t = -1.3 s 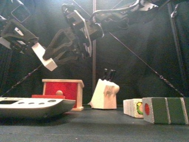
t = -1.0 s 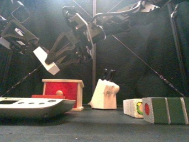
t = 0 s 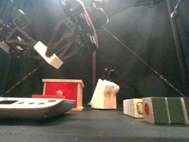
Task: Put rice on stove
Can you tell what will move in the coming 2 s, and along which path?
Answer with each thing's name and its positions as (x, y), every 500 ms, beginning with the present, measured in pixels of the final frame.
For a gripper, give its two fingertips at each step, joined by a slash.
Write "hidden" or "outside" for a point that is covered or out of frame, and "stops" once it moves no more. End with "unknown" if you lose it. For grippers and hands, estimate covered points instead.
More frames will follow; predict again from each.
white wooden rice block: (48, 55) (45, 67) (42, 83) (43, 89) (43, 94)
right gripper: (47, 56)/(57, 60) (45, 69)/(55, 72) (43, 86)/(54, 86) (45, 92)/(56, 91) (45, 93)/(60, 93)

